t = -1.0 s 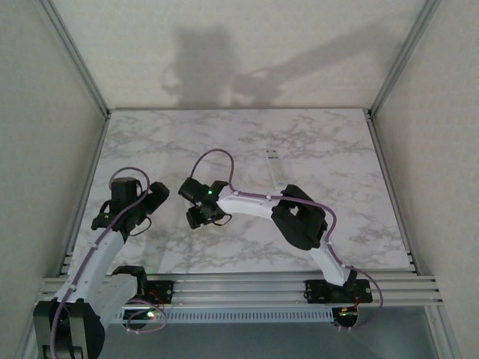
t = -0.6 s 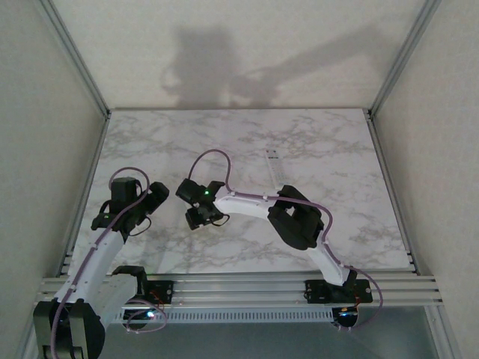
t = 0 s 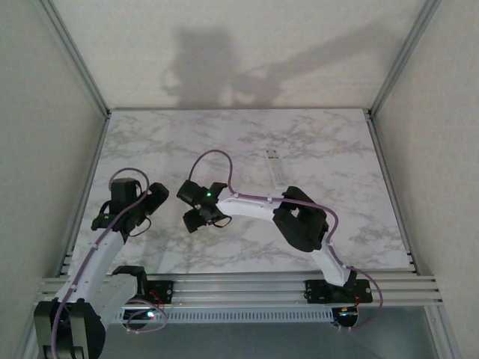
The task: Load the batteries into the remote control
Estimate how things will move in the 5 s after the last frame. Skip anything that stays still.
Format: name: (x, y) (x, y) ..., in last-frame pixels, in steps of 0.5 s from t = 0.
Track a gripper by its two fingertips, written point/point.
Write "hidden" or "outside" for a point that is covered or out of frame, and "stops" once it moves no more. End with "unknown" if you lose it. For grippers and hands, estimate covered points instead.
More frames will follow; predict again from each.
white remote control with display: (196, 207) (196, 207) (196, 207) (196, 207) (196, 207) (196, 207) (196, 207) (196, 207) (195, 207) (189, 206) (183, 204)
robot's left gripper: (146, 209)/(162, 191) (146, 209)/(162, 192) (146, 209)/(162, 192) (147, 208)/(164, 191) (153, 208)/(170, 192) (152, 206)/(169, 190) (138, 202)/(155, 184) (139, 200)/(156, 182) (162, 187)/(176, 174) (175, 190)/(184, 182) (177, 187)/(181, 185)
robot's right gripper: (193, 225)/(214, 216) (200, 218)/(215, 213) (198, 220)/(211, 215) (201, 222)/(217, 217) (200, 221)/(213, 218) (196, 217)/(214, 211) (185, 203)/(207, 198) (191, 206)/(204, 204) (186, 201)/(197, 199) (181, 200)/(190, 197) (180, 201)/(193, 197)

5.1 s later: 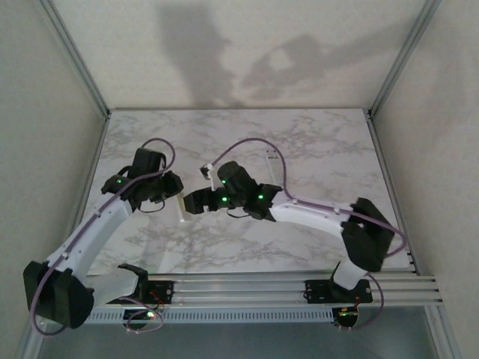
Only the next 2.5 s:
white remote control with display: (182, 204) (206, 194) (218, 190) (223, 188) stops
robot's left gripper: (175, 187)/(179, 185) (205, 178)/(209, 179) (218, 173)/(221, 174) (229, 172)/(246, 175) (151, 143)/(180, 131) (112, 193)/(138, 180)
robot's right gripper: (184, 202)/(200, 197) (234, 202)/(255, 200) (268, 197)/(291, 197) (284, 196)/(310, 199) (334, 182)/(359, 192) (315, 177)/(339, 180)

